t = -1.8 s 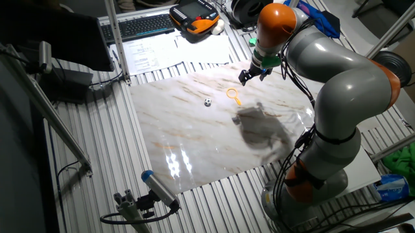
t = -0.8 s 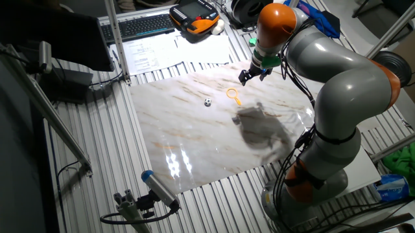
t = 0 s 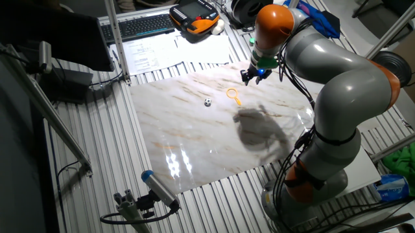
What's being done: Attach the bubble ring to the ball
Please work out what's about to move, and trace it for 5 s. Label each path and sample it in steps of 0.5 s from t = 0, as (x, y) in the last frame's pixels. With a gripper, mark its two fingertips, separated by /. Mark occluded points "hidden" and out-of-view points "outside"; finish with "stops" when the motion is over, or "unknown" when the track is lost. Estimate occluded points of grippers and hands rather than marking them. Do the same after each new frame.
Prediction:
gripper: (245, 84)/(256, 83) (250, 85)/(253, 85) (249, 86)/(249, 86) (247, 87)/(247, 87) (244, 85)/(244, 85) (244, 86)/(244, 86) (244, 85)/(244, 85) (241, 86)/(241, 86) (238, 89)/(240, 89) (237, 94)/(241, 93) (235, 98)/(240, 97)

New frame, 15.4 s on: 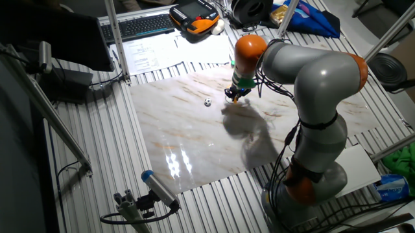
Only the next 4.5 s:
orange bubble ring with handle: (233, 95) (232, 95) (233, 95) (229, 94) (223, 93) (213, 95) (206, 97) (204, 101) (203, 104) (203, 107)
gripper: (232, 100)/(236, 99) (231, 99)/(234, 100) (231, 100)/(234, 100) (230, 99)/(233, 100) (221, 97)/(224, 98) (211, 99)/(214, 100) (203, 101)/(206, 102) (201, 104)/(204, 106) (200, 107)/(203, 109) (199, 107)/(204, 110)

